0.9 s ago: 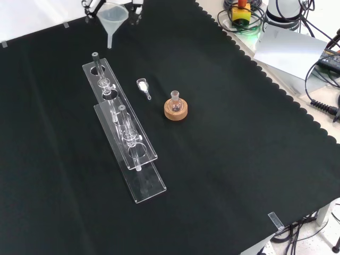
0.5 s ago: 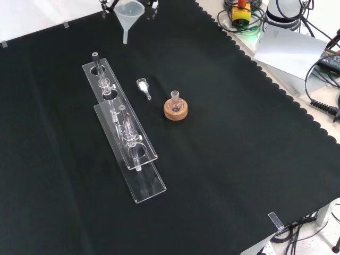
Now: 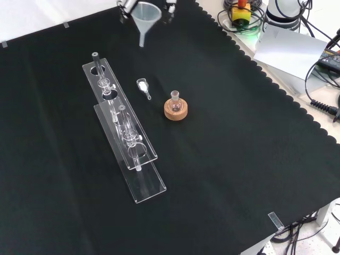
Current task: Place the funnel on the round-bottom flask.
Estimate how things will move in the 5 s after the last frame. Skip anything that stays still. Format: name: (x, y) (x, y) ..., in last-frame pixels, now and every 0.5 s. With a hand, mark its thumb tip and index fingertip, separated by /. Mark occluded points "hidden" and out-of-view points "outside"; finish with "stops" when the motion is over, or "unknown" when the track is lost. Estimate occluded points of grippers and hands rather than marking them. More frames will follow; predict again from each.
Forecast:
translucent plastic funnel: (146, 20) (175, 46) (177, 36) (173, 35) (174, 47) (177, 53) (179, 57) (181, 61) (180, 65) (180, 68) (179, 70)
white five-fingered robot hand: (165, 21)/(122, 21) (194, 44)/(153, 52) (197, 34)/(155, 40) (192, 35)/(150, 40) (192, 44)/(153, 53) (195, 50)/(156, 61) (198, 54)/(158, 65) (200, 57)/(160, 70) (199, 61)/(160, 74) (198, 65)/(159, 77) (197, 66)/(158, 79)

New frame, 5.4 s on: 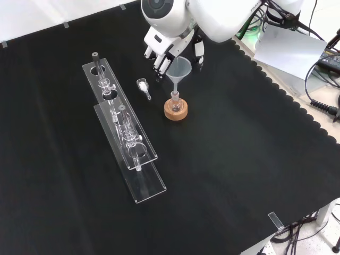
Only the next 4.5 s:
translucent plastic funnel: (178, 72) (177, 73) (176, 75) (176, 77) (177, 80) (176, 80) (175, 82) (175, 83) stops
white five-fingered robot hand: (196, 68)/(158, 80) (195, 70)/(157, 82) (194, 71)/(157, 84) (194, 73)/(157, 86) (194, 76)/(158, 88) (193, 76)/(156, 89) (196, 73)/(155, 85) (198, 70)/(153, 82) (196, 60)/(151, 71) (188, 43)/(148, 48)

